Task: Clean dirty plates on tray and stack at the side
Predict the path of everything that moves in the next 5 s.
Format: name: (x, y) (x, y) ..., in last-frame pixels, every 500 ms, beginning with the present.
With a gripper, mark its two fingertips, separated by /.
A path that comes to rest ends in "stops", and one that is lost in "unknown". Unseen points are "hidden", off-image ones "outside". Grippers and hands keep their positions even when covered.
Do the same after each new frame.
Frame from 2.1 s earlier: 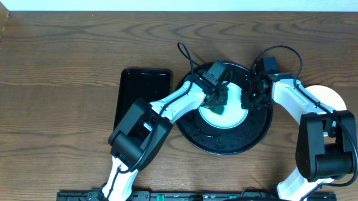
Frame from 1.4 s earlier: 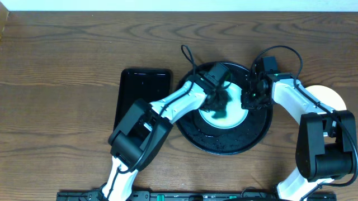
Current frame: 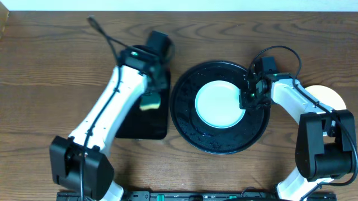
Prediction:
pale mint plate: (220, 104) (220, 104) (198, 97) (171, 87) (149, 83) (147, 78) (145, 72) (146, 70) (148, 67) stops
green and yellow sponge: (150, 97) (144, 100) stops
robot's left gripper: (144, 87)/(150, 86) (140, 107)/(148, 104) (125, 100)/(147, 93) stops
robot's right gripper: (244, 105)/(244, 105) (243, 105)/(243, 105) (240, 98)/(240, 98) (200, 75)/(200, 75) (172, 70)/(172, 70) (171, 64)/(171, 64) (170, 59)/(170, 59) (170, 57)/(170, 57) (173, 52)/(173, 52) stops

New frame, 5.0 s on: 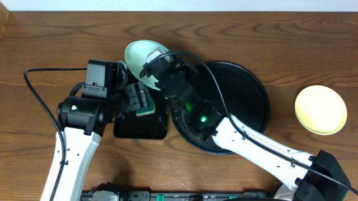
pale mint plate: (149, 65) (154, 64) (178, 66) (265, 76) (319, 99) (326, 112) (322, 110) stops
robot's right gripper: (170, 53)/(170, 53) (172, 48)/(172, 48) (198, 65)/(198, 65) (300, 80)/(300, 80) (354, 128)/(354, 128) (336, 103)/(343, 117) (259, 92)/(284, 95) (252, 106)/(278, 105) (254, 124)/(287, 112) (247, 126)/(277, 116) (247, 121)/(277, 111)

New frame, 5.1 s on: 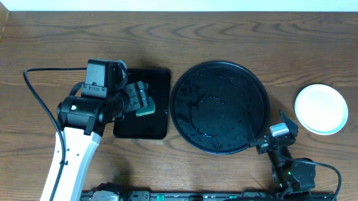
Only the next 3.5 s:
robot's left gripper: (123, 99)/(146, 93) (123, 99)/(146, 93) (104, 91)/(128, 86) (97, 111)/(120, 109) (103, 114)/(125, 111) (105, 116)/(126, 113) stops

